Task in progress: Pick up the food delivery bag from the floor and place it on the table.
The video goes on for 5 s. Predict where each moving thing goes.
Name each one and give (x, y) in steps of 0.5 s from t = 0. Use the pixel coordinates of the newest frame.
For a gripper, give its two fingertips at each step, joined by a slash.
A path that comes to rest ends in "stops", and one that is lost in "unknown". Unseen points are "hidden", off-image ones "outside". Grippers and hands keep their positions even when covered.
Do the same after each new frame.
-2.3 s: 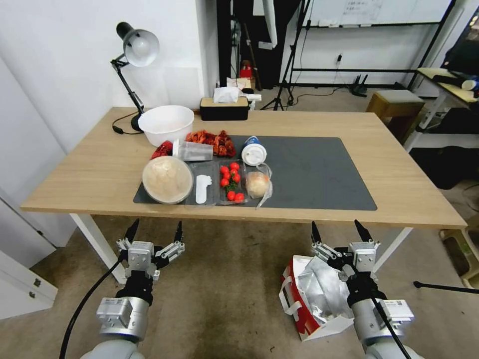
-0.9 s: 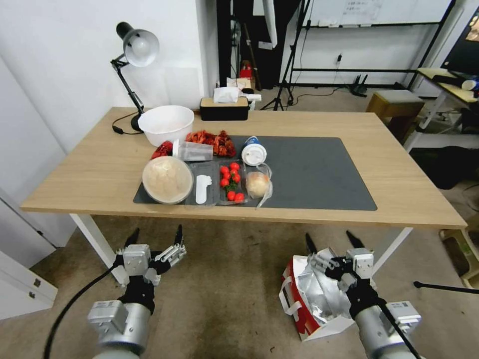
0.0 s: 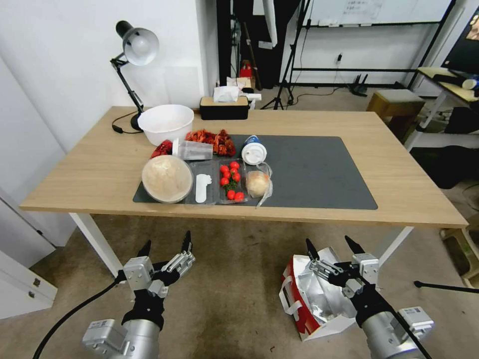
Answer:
red and white delivery bag: (318, 294) (320, 292) (321, 291) (322, 289) (323, 287) (326, 286) (328, 284) (330, 283) (332, 281) (335, 279) (336, 277)

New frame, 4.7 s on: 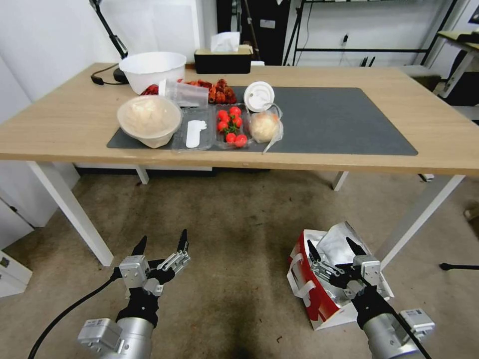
red and white delivery bag: (335, 278) (337, 277) (338, 274) (340, 273) (342, 270) (344, 268) (346, 266) (349, 262) stops
robot's left gripper: (148, 237)/(186, 230) (147, 236)/(186, 230) (147, 238)/(186, 231) (147, 238)/(186, 231) (148, 237)/(186, 231) (148, 236)/(186, 230) (147, 234)/(185, 228) (147, 233)/(185, 228) (147, 233)/(185, 227) (155, 223)/(193, 220) (161, 222)/(199, 220)
robot's right gripper: (347, 239)/(309, 241) (346, 238)/(309, 241) (344, 240)/(307, 243) (344, 241)/(307, 244) (344, 240)/(307, 243) (345, 240)/(308, 242) (345, 239)/(308, 242) (345, 239)/(308, 241) (346, 238)/(308, 241) (407, 211)/(370, 221) (434, 240)/(399, 248)

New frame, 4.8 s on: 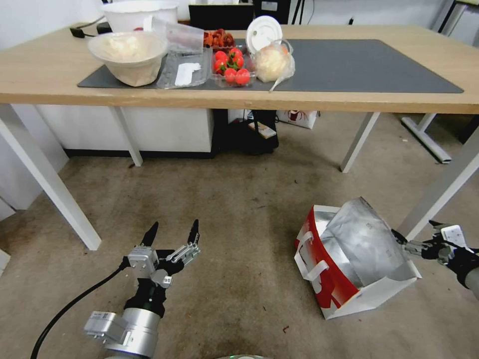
red and white delivery bag: (350, 262) (350, 262) (350, 262) (349, 262) (349, 263) (348, 263) (333, 264) (308, 267) (294, 275) (296, 288) (296, 296)
robot's left gripper: (160, 223)/(198, 220) (160, 223)/(197, 220) (157, 221)/(194, 218) (153, 220)/(191, 216) (150, 220)/(189, 216) (149, 220)/(188, 216) (150, 220)/(188, 215) (149, 218)/(187, 214) (145, 218)/(183, 213) (141, 217)/(179, 210) (138, 214)/(176, 208)
robot's right gripper: (429, 222)/(393, 231) (426, 251)/(393, 258) (408, 251)/(378, 258) (398, 260)/(382, 263) (393, 262)/(393, 262) (392, 261)/(392, 261) (382, 248)/(382, 248) (348, 228)/(348, 228) (323, 227)/(323, 227) (315, 232)/(315, 232) (313, 235)/(313, 236)

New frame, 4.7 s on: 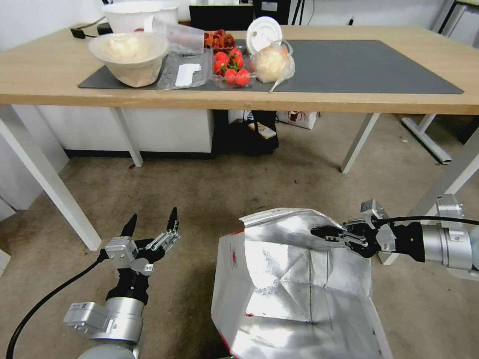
red and white delivery bag: (296, 293) (296, 298) (295, 303) (294, 308) (292, 310) (290, 311) (288, 312) (285, 313) stops
robot's right gripper: (314, 233)/(314, 234) (313, 238)/(313, 238) (312, 242)/(312, 242) (310, 245)/(310, 245) (307, 248)/(307, 248) (306, 248)/(306, 248) (304, 249)/(304, 250) (302, 253)/(302, 253) stops

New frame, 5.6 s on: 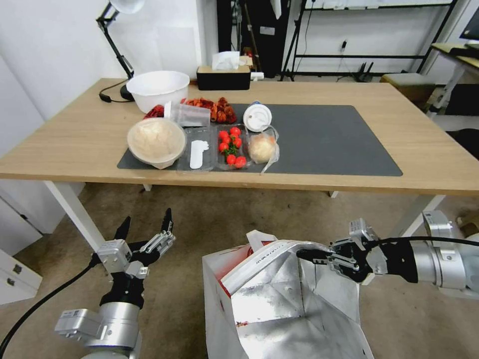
red and white delivery bag: (283, 315) (283, 315) (282, 315) (281, 316) (281, 316) (281, 316) (281, 316) (282, 315) (282, 315) (286, 294) (290, 268)
robot's right gripper: (300, 256)/(300, 256) (300, 256)/(299, 256) (299, 257)/(299, 257) (298, 258)/(298, 259) (297, 259)/(297, 259) (298, 259)/(297, 259) (298, 259)/(298, 259) (299, 258)/(299, 259) (300, 260)/(300, 261) (303, 239)/(303, 240) (311, 184)/(311, 184)

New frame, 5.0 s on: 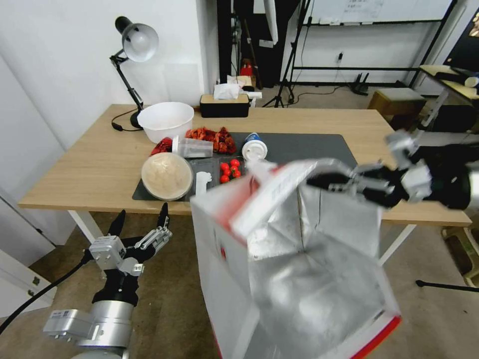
red and white delivery bag: (290, 268) (299, 157) (341, 124) (375, 133) (381, 139) (372, 144) (364, 144) (364, 142) (370, 143) (374, 145) (374, 145)
robot's left gripper: (126, 211)/(166, 204) (125, 213)/(166, 205) (141, 211)/(181, 208) (141, 213)/(181, 209) (142, 214)/(183, 210) stops
robot's right gripper: (311, 184)/(311, 184) (351, 89)/(351, 89) (409, 89)/(409, 89) (432, 115)/(432, 115) (436, 140)/(436, 140) (422, 140)/(422, 140) (411, 139)/(411, 139) (423, 136)/(412, 124) (440, 129)/(412, 112) (442, 112)/(409, 101) (445, 95)/(408, 91)

